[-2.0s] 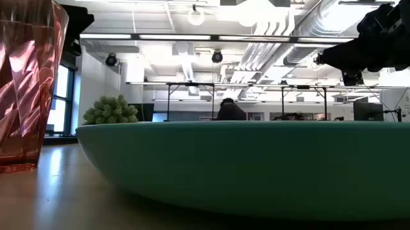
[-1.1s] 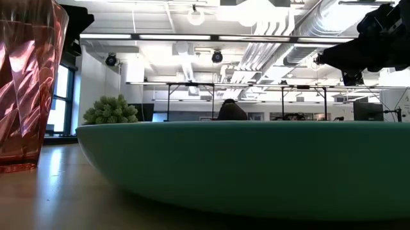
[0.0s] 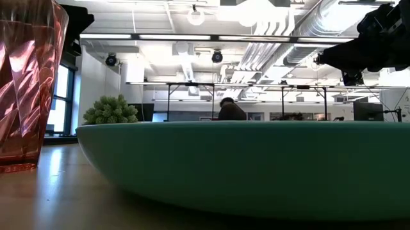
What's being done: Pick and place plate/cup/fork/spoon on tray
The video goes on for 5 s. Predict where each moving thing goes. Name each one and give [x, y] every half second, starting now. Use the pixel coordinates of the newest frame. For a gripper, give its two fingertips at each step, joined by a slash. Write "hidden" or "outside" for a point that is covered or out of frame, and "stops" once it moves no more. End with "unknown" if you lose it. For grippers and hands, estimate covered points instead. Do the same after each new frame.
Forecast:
robot's left gripper: [92, 16]/[87, 11] [92, 16]/[87, 11] [92, 16]/[87, 11] [92, 16]/[87, 11] [92, 16]/[87, 11] [95, 19]/[90, 11] [98, 18]/[93, 9] [98, 3]/outside outside outside outside
robot's right gripper: [323, 56]/[320, 60] [323, 56]/[320, 60] [323, 56]/[320, 60] [323, 56]/[320, 60] [323, 56]/[320, 60] [323, 56]/[320, 60] [323, 56]/[320, 60] [322, 56]/[320, 60] [320, 53]/[318, 57] [318, 40]/[316, 45] [318, 41]/[316, 46]

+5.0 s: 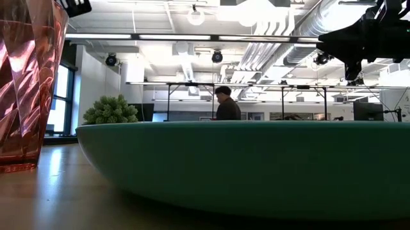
pink translucent faceted cup: [19, 80] [19, 80] [19, 80] [19, 80] [20, 70] [98, 38] [169, 35] [177, 45] [168, 60] [166, 86] [168, 92]
robot's left gripper: outside [52, 11]/outside [46, 38]/[33, 21] [41, 53]/[33, 43] [43, 50]/[42, 50] [115, 21]/[115, 21] [159, 25]/[159, 25] [165, 34]/[165, 34] [158, 49]/[158, 49] [158, 72]/[158, 72] [161, 78]/[161, 78]
robot's right gripper: [318, 41]/[316, 46] [318, 41]/[316, 46] [318, 41]/[316, 46] [318, 41]/[316, 46] [318, 41]/[316, 46] [318, 41]/[316, 46] [318, 40]/[316, 46] [318, 40]/[316, 46] [315, 48]/[315, 53] [315, 49]/[315, 54] [315, 54]/[315, 59]

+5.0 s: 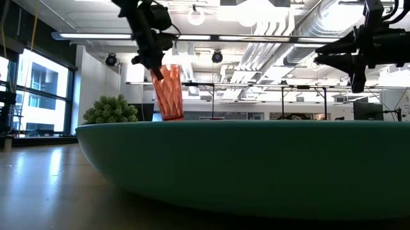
pink translucent faceted cup: [168, 92] [168, 102] [168, 106] [168, 111] stops
robot's left gripper: [161, 78]/[161, 78] [162, 91]/[163, 91] [163, 99]/[163, 99] [164, 101]/[164, 101] [163, 101]/[165, 101] [166, 98]/[170, 97] [163, 97]/[166, 96] [163, 96]/[166, 96] [163, 96]/[166, 96] [167, 85]/[170, 85] [161, 74]/[164, 73]
robot's right gripper: [315, 54]/[315, 59] [315, 57]/[315, 63] [315, 62]/[315, 67] [315, 62]/[315, 67] [315, 62]/[315, 67] [315, 62]/[315, 67] [315, 62]/[315, 67] [315, 62]/[315, 67] [315, 62]/[315, 67] [315, 62]/[315, 67] [316, 44]/[315, 49]

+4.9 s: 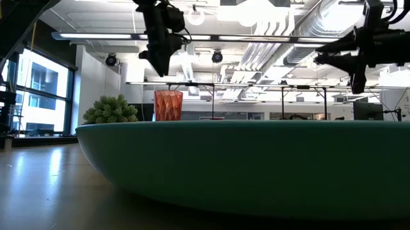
robot's left gripper: [162, 76]/[166, 75] [160, 55]/[164, 53] [154, 31]/[157, 28] [145, 37]/[148, 34] [150, 32]/[152, 28] stops
robot's right gripper: [315, 51]/[315, 57] [321, 21]/[319, 31] [330, 15]/[332, 28] [336, 41]/[345, 47] [354, 73]/[367, 77] [342, 89]/[355, 91] [333, 104]/[345, 105] [340, 130]/[353, 130] [343, 139]/[356, 139] [336, 144]/[349, 145] [344, 155]/[353, 155]

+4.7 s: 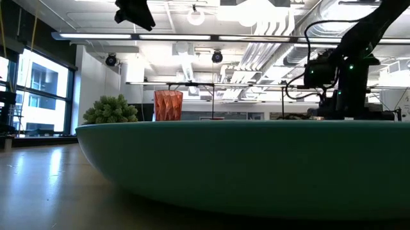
dark utensil: hidden hidden hidden [324, 120] [311, 102] [299, 83] [295, 88] hidden hidden hidden hidden
robot's right gripper: [339, 150]/[351, 150] [345, 154]/[349, 154] [342, 147]/[343, 147] [321, 123]/[321, 124] [295, 95]/[296, 95] [295, 77]/[296, 77] [293, 108]/[293, 109] [294, 133]/[294, 133] [292, 146]/[293, 146] stops

